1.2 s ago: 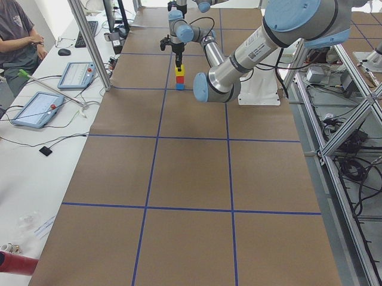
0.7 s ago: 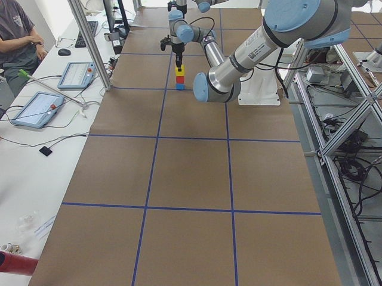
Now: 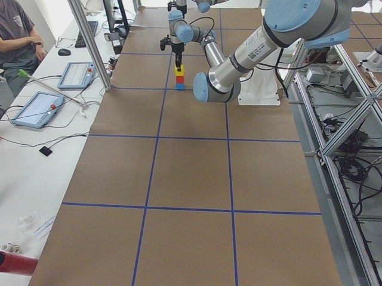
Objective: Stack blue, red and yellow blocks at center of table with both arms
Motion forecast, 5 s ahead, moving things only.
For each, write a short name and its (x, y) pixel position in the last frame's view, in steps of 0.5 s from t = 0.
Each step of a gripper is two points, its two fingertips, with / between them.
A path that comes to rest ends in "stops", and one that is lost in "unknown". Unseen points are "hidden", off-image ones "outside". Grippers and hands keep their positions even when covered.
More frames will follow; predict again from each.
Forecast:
robot's left gripper: (179, 72)/(180, 67) (179, 72)/(181, 65) (178, 66)/(179, 58) (173, 94)/(179, 84) (159, 145)/(167, 131) (161, 180)/(167, 162) (169, 200)/(174, 179) (173, 205)/(177, 184) stops
robot's right gripper: (182, 32)/(183, 26) (182, 32)/(183, 26) (182, 32)/(183, 26) (181, 24)/(182, 19) (185, 13)/(186, 8) (187, 11)/(187, 7) (185, 12)/(185, 7) (185, 13)/(185, 8) (187, 13)/(186, 8) (188, 9)/(187, 4) (188, 8)/(188, 3)

